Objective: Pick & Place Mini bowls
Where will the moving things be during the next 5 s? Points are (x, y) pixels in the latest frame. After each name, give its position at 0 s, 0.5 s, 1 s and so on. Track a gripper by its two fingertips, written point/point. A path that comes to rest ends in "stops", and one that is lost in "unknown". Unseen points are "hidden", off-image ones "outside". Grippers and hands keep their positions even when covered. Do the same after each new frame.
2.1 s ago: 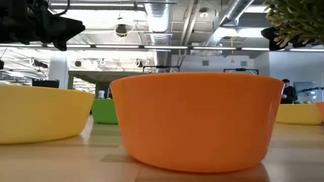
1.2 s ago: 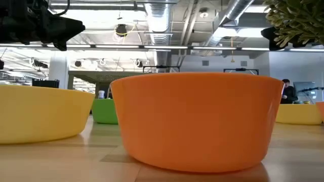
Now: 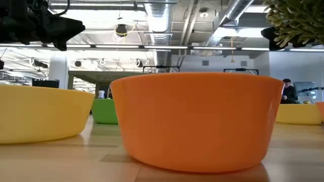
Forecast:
robot's left gripper: (84, 28)/(82, 25) (84, 28)/(82, 25) (84, 28)/(82, 25) (84, 28)/(82, 25) (84, 28)/(82, 25) (84, 28)/(82, 25) (84, 28)/(82, 25) (84, 28)/(82, 25) (83, 21)/(81, 17) (89, 33)/(87, 31) (92, 34)/(91, 31)

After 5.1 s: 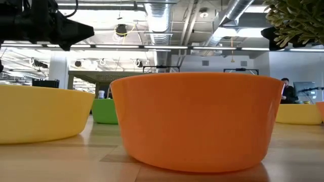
green mini bowl: (118, 111) (118, 111) (118, 111) (118, 111) (118, 111) (115, 110) (110, 81) (104, 44) (107, 56) (98, 65) (101, 64)
robot's left gripper: (94, 33)/(93, 30) (104, 22)/(103, 19) (111, 28)/(110, 25) (110, 38)/(106, 35) (98, 81)/(87, 78) (93, 109)/(83, 111) (98, 67)/(98, 67) (97, 39)/(97, 39) (105, 52)/(105, 52) (99, 64)/(99, 64) (101, 63)/(101, 63)
robot's right gripper: (263, 32)/(262, 33) (263, 31)/(261, 32) (259, 18)/(258, 19) outside/(244, 2) (218, 6)/(216, 12) (216, 8)/(213, 14) stops

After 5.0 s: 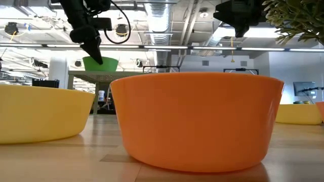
yellow mini bowl: hidden hidden hidden hidden hidden hidden hidden hidden (208, 81) (176, 52) (148, 50)
robot's left gripper: (101, 63)/(101, 63) (102, 64)/(101, 64) (112, 53)/(112, 53) (97, 18)/(92, 12) (90, 40)/(82, 37) (93, 1)/outside (81, 4)/outside stops
robot's right gripper: (215, 8)/(213, 14) (215, 6)/(213, 12) (208, 24)/(207, 29) (195, 38)/(196, 43) (192, 66)/(195, 67) (197, 92)/(200, 92) (195, 107)/(197, 106) (200, 110)/(200, 110) (202, 88)/(202, 88) (175, 44)/(175, 44) (141, 49)/(141, 49)

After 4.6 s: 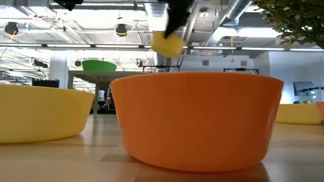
yellow mini bowl: (168, 44) (144, 52) (140, 61) (141, 66) (141, 67) (141, 67) (141, 67) (141, 67) (141, 67) (138, 67) (135, 67)
robot's right gripper: (163, 38)/(163, 38) (139, 51)/(139, 51) (140, 64)/(140, 64) (137, 61)/(137, 61) (145, 51)/(146, 51) (165, 64)/(165, 64) (162, 64)/(162, 64) (162, 64)/(162, 64) (160, 66)/(160, 66) (156, 72)/(156, 72) (155, 71)/(155, 71)

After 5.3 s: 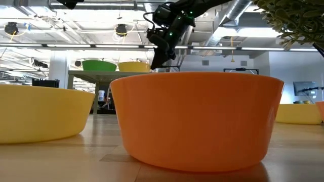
yellow mini bowl: (36, 114) (36, 114) (36, 114) (36, 114) (36, 114) (36, 114) (39, 113) (40, 113) (61, 90) (95, 52) (130, 14)
robot's left gripper: outside (84, 1)/outside (92, 32)/(87, 28) (82, 38)/(79, 33) (75, 63)/(70, 59) (74, 89)/(62, 80) (74, 99)/(67, 96) (74, 93)/(73, 93) (74, 106)/(65, 103) (79, 99)/(79, 99) (127, 17)/(127, 17)
robot's right gripper: (151, 68)/(151, 68) (159, 64)/(159, 64) (172, 18)/(172, 18) (181, 48)/(181, 48) stops

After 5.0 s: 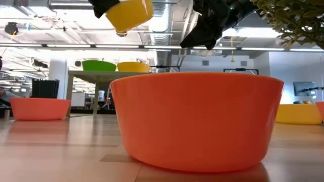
yellow mini bowl: (130, 14) (131, 43) (133, 60) (133, 61) (133, 62) (133, 62) (131, 61) (129, 61) stops
robot's left gripper: (127, 17)/(127, 17) (123, 45)/(123, 44) (124, 61)/(124, 60) (123, 60)/(125, 59) (124, 60)/(124, 60) (126, 58)/(127, 58) (125, 60)/(127, 59) (126, 61)/(126, 61) (123, 63)/(123, 63) (128, 58)/(130, 56) (114, 18)/(113, 15)
robot's right gripper: (180, 46)/(180, 46) (180, 47)/(180, 47) (180, 47)/(180, 47) (180, 47)/(180, 47) (180, 47)/(180, 47) (180, 47)/(180, 47) (180, 47)/(180, 47) (180, 47)/(180, 47) (180, 47)/(180, 47) (179, 47)/(179, 47) (176, 38)/(176, 40)

